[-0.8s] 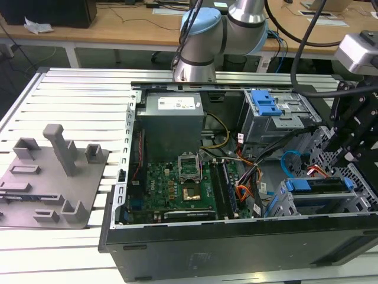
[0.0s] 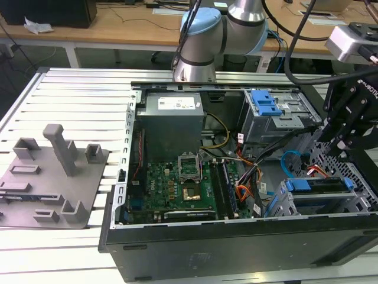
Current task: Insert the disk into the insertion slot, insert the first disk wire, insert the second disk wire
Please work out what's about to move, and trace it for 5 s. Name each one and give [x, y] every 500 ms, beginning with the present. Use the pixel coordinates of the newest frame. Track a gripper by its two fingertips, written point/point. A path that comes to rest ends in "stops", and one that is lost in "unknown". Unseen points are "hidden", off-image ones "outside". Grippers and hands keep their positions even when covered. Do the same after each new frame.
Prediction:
gripper: [324, 138]/[332, 150] [322, 134]/[329, 146] [322, 134]/[329, 145] [321, 134]/[329, 146] [317, 139]/[326, 150] [307, 144]/[315, 155] [301, 147]/[309, 158] [299, 148]/[307, 160] [302, 153]/[304, 156] [303, 153]/[304, 155] [308, 157]/[310, 159]

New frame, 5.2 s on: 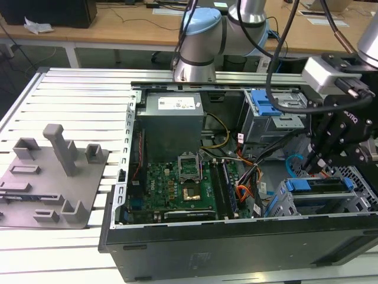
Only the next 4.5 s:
blue SATA data cable: [297, 165] [299, 167] [301, 167] [302, 167] [303, 167] stops
gripper: [311, 163]/[313, 166] [316, 169]/[318, 172] [316, 171]/[318, 174] [318, 170]/[320, 173] [320, 171]/[322, 173] [320, 172]/[322, 175] [319, 174]/[321, 177] [319, 174]/[321, 177] [321, 168]/[326, 175] [327, 165]/[327, 165]

